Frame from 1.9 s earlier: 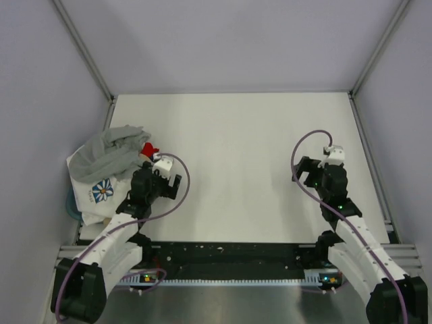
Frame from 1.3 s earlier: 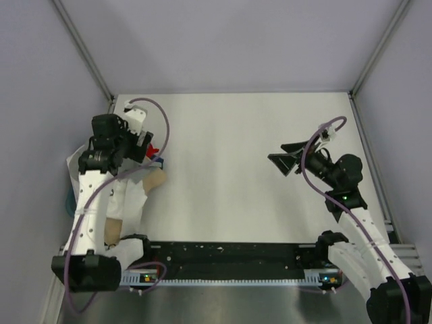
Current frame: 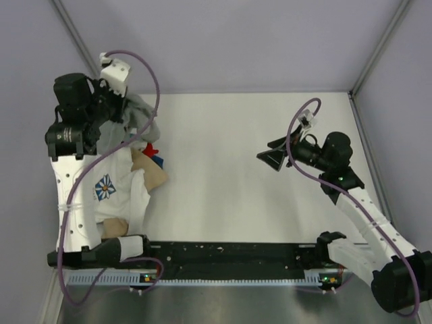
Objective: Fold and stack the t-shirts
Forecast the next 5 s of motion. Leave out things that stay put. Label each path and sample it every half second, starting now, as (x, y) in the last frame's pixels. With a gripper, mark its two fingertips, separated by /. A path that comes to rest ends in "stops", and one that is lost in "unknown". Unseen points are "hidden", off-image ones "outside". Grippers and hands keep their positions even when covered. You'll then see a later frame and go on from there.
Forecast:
gray t-shirt: (121, 128) (202, 165) (234, 180) (234, 180) (234, 180) (238, 163) (256, 162) (269, 168) (266, 161) (252, 136) (260, 152)
robot's left gripper: (127, 100)/(128, 100) (210, 116)/(211, 118) (169, 133)/(184, 147) (116, 134)/(140, 140) (108, 135)/(133, 140) (109, 134)/(134, 140) (180, 136)/(194, 151) (252, 188)/(259, 205) (242, 186)/(242, 186) (194, 112)/(194, 112) (150, 99)/(150, 99)
robot's right gripper: (257, 154)/(267, 144) (277, 134)/(293, 133) (252, 174)/(267, 168) (192, 201)/(197, 185) (188, 193)/(188, 193) (188, 133)/(188, 133) (316, 133)/(316, 133) (317, 138)/(317, 138) (322, 132)/(322, 132) (356, 82)/(356, 82) (401, 95)/(401, 95)

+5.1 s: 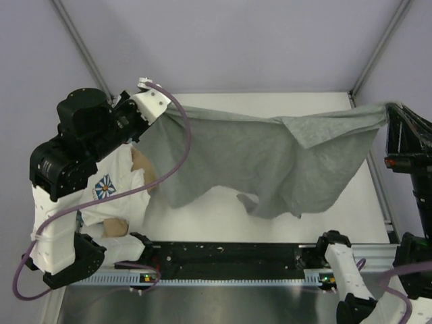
gray t-shirt: (262, 157) (256, 121) (265, 105) (256, 134) (249, 151) (248, 151) (245, 154) (242, 160) stops
robot's left gripper: (153, 106)/(153, 106) (186, 81)/(186, 81) (183, 54)/(183, 54) (192, 167)/(192, 183) (184, 178)/(185, 191) (186, 192)/(186, 206) (179, 208)/(179, 208) (172, 231)/(172, 231) (168, 207)/(168, 207) (167, 208)/(167, 208) (164, 204)/(165, 204)
robot's right gripper: (396, 97)/(396, 97) (349, 41)/(349, 41) (367, 51)/(367, 51) (318, 162)/(318, 162) (320, 161)/(320, 161) (321, 161)/(321, 161) (328, 152)/(328, 152) (334, 155)/(334, 155) (301, 151)/(301, 151) (305, 131)/(305, 131) (303, 130)/(303, 130)

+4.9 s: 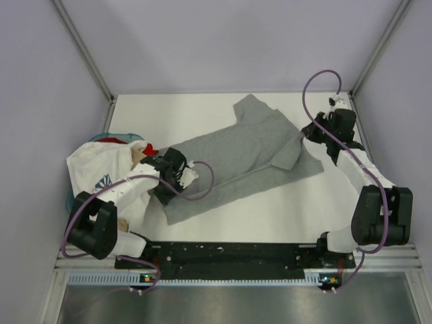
robot's left gripper: (165, 204)/(165, 204) (163, 195)/(169, 203) (169, 196)/(174, 205) (168, 197)/(174, 208) (170, 198)/(176, 208) (170, 199)/(176, 210) (170, 199)/(176, 209) (169, 198)/(176, 209) (169, 199)/(175, 210) (178, 188)/(183, 197) (240, 161)/(241, 165)
robot's right gripper: (303, 129)/(303, 129) (297, 133)/(297, 133) (288, 130)/(288, 130) (283, 113)/(293, 117) (285, 156)/(291, 159) (281, 163)/(286, 165) (281, 163)/(281, 163) (263, 142)/(263, 142) (249, 141)/(251, 141) (251, 125)/(265, 125) (307, 171)/(307, 171)

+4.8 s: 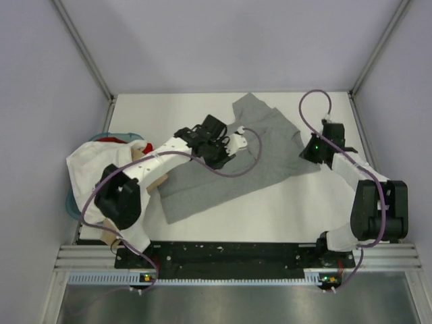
gray t-shirt: (239, 162) (239, 162) (239, 162) (239, 162) (246, 164) (257, 175) (262, 183) (264, 187) stops
robot's left gripper: (220, 164)/(222, 169) (246, 157)/(249, 162) (211, 185)/(213, 199) (171, 216)/(174, 233) (177, 222)/(177, 222) (184, 232)/(184, 232) (184, 239)/(184, 239) (187, 194)/(192, 217) (176, 164)/(187, 176) (176, 162)/(183, 170) (177, 165)/(184, 174)
robot's right gripper: (300, 155)/(300, 155) (325, 176)/(325, 176) (328, 168)/(334, 175) (315, 165)/(317, 168) (334, 169)/(334, 169) (351, 190)/(351, 190) (361, 205)/(361, 205) (364, 162)/(373, 185) (302, 94)/(317, 97) (275, 116)/(285, 115) (280, 117)/(280, 117)

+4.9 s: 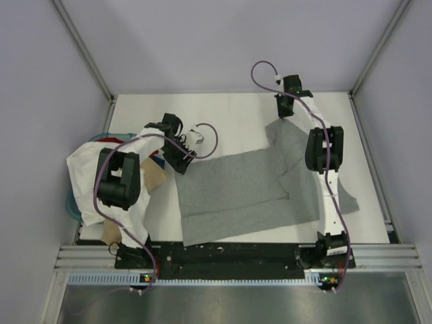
gray t-shirt: (265, 188) (265, 188) (265, 188) (265, 190) (264, 195) (266, 199) (267, 202) stops
robot's left gripper: (176, 165)/(184, 173) (177, 166)/(184, 175) (175, 163)/(181, 172) (180, 170)/(180, 170) (178, 178)/(178, 178) (177, 189)/(177, 189) (179, 202)/(179, 202) (180, 209)/(180, 209) (180, 196)/(181, 207) (238, 164)/(239, 175) (295, 179)/(293, 189)
robot's right gripper: (280, 117)/(280, 117) (277, 122)/(277, 122) (284, 115)/(284, 115) (291, 127)/(291, 127) (323, 154)/(323, 154) (336, 166)/(336, 166) (340, 183)/(340, 183) (342, 193)/(342, 193) (340, 188)/(340, 188) (319, 163)/(319, 163) (307, 158)/(307, 158)

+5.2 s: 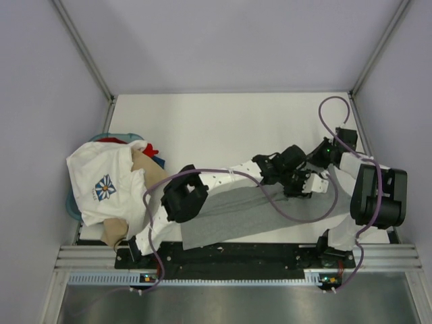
robot's left gripper: (306, 188)/(304, 198) (306, 181)/(305, 188) (303, 185)/(302, 191) (300, 189)/(300, 189) (296, 193)/(296, 193) (292, 204)/(292, 204) (291, 200)/(287, 207) (293, 196)/(292, 202) (288, 196)/(286, 203) (284, 193)/(281, 203) (252, 166)/(253, 176)
robot's right gripper: (305, 158)/(305, 158) (304, 155)/(304, 155) (305, 154)/(305, 154) (311, 158)/(311, 158) (329, 181)/(329, 181) (330, 199)/(330, 199) (338, 194)/(343, 203) (308, 188)/(308, 188) (300, 206)/(300, 206) (314, 188)/(322, 196) (324, 174)/(332, 180)

